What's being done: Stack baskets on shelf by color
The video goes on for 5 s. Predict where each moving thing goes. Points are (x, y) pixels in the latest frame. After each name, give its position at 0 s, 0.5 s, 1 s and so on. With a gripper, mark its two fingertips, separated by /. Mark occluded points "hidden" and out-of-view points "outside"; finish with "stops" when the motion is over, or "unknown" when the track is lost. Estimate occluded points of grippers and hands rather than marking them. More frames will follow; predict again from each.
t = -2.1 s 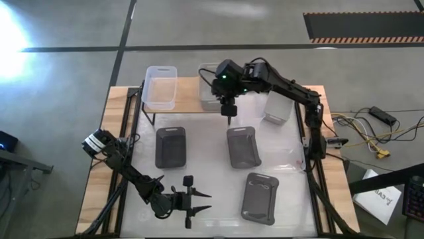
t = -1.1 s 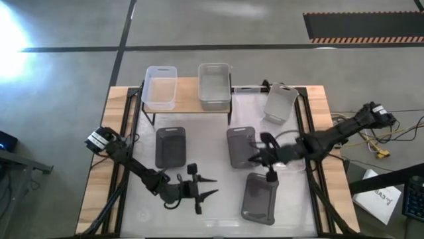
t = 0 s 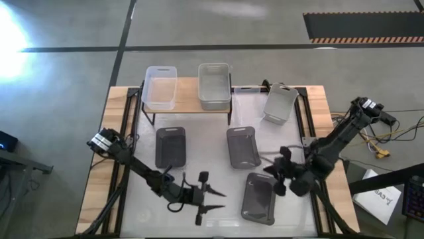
dark grey basket: (260, 198) (260, 198) (257, 197) (255, 197) (249, 196) (242, 196) (205, 171) (171, 142) (170, 146) stops
robot's left gripper: (226, 197)/(225, 205) (230, 203)/(228, 211) (250, 220)/(247, 228) (244, 215)/(241, 224) (246, 214)/(245, 217) (235, 218)/(235, 218) (201, 198)/(201, 198) (172, 166)/(172, 166) (169, 169)/(169, 169) (167, 166)/(167, 170) (183, 169)/(184, 175)
robot's right gripper: (264, 171)/(264, 171) (268, 183)/(269, 179) (273, 203)/(273, 201) (271, 207)/(271, 205) (269, 206)/(270, 204) (275, 218)/(275, 216) (279, 221)/(279, 220) (278, 222)/(278, 220) (277, 222)/(277, 220) (277, 221)/(277, 219) (272, 210)/(272, 208)

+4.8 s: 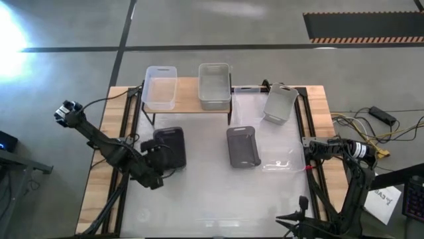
clear plastic basket: (282, 157) (282, 157) (281, 156) (278, 157) (262, 174) (228, 199) (204, 201) (200, 198) (200, 198) (200, 198) (197, 185)
robot's left gripper: (167, 161)/(169, 168) (205, 187)/(205, 194) (203, 208)/(202, 215) (200, 211)/(198, 219) (201, 211)/(200, 218) (206, 213)/(204, 221) (201, 209)/(200, 217) (205, 221)/(203, 228) (203, 215)/(202, 226) (204, 218)/(204, 219) (203, 214)/(203, 214)
robot's right gripper: (276, 220)/(277, 218) (266, 182)/(267, 179) (259, 174)/(262, 166) (262, 172)/(263, 170) (260, 213)/(260, 213) (232, 230)/(232, 230) (217, 217)/(214, 214) (246, 208)/(245, 205) (259, 212)/(259, 210) stops

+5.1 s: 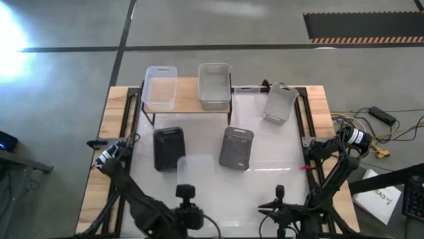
clear plastic basket: (196, 181) (182, 113) (166, 91) (157, 78) (157, 79) (157, 81) (158, 84) stops
robot's left gripper: (202, 210)/(202, 210) (190, 142)/(190, 142) (162, 98)/(162, 98) (161, 99)/(161, 99) (156, 97)/(156, 97) (155, 95)/(156, 96) (156, 91)/(156, 96) (162, 99)/(164, 102) (199, 157)/(199, 159) (206, 196)/(205, 198) (205, 197)/(205, 199)
robot's right gripper: (259, 211)/(259, 208) (259, 211)/(259, 208) (258, 209)/(258, 207) (256, 207)/(256, 204) (256, 207)/(256, 204) (256, 207)/(256, 204) (256, 207)/(256, 204) (258, 208)/(258, 205) (277, 179)/(277, 178) (270, 146)/(271, 144) (273, 119)/(277, 113)

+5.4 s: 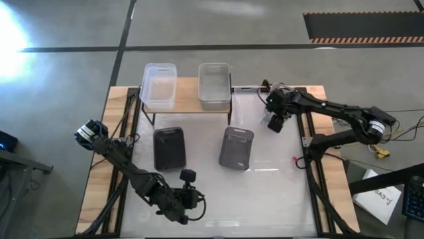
light grey basket: (279, 104) (276, 111) (273, 148) (252, 200) (217, 197) (207, 191) (201, 188) (201, 188) (201, 188) (203, 190) (209, 193)
robot's left gripper: (204, 197)/(204, 198) (205, 197)/(204, 199) (206, 198)/(205, 200) (212, 200)/(212, 202) (209, 204)/(209, 206) (199, 209)/(199, 211) (209, 213)/(208, 218) (211, 207)/(213, 218) (208, 202)/(212, 211) (208, 215)/(208, 216) (207, 218)/(207, 218)
robot's right gripper: (274, 116)/(277, 111) (270, 123)/(270, 123) (266, 162)/(266, 162) (264, 234)/(264, 234) (215, 218)/(215, 218) (212, 212)/(210, 207) (256, 213)/(257, 208) (265, 206)/(266, 202) stops

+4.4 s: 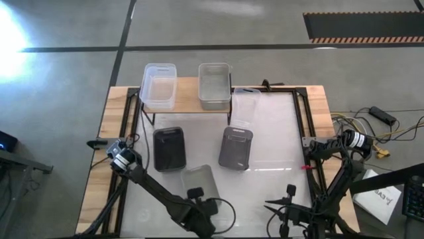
light grey basket: (201, 189) (208, 193) (216, 169) (211, 96) (210, 78) (212, 77) (213, 76) (213, 78) (213, 78) (212, 80) (210, 81)
robot's left gripper: (208, 210)/(208, 211) (207, 223)/(207, 223) (214, 199)/(214, 199) (215, 123)/(215, 123) (213, 82)/(213, 82) (211, 92)/(211, 92) (211, 88)/(211, 92) (204, 68)/(207, 73) (195, 69)/(200, 74) (193, 74)/(197, 78) (196, 72)/(197, 72)

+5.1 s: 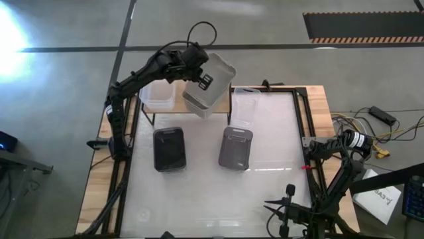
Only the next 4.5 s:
light grey basket: (209, 82) (204, 82) (205, 87) (205, 92) (205, 92) (207, 90) (212, 85) (211, 84) stops
robot's left gripper: (197, 70)/(197, 70) (191, 71)/(191, 71) (192, 77)/(192, 77) (187, 74)/(192, 78) (195, 117)/(195, 122) (195, 116)/(195, 118) (221, 102)/(221, 103) (227, 111)/(228, 113) (195, 100)/(196, 101) (183, 81)/(184, 82)

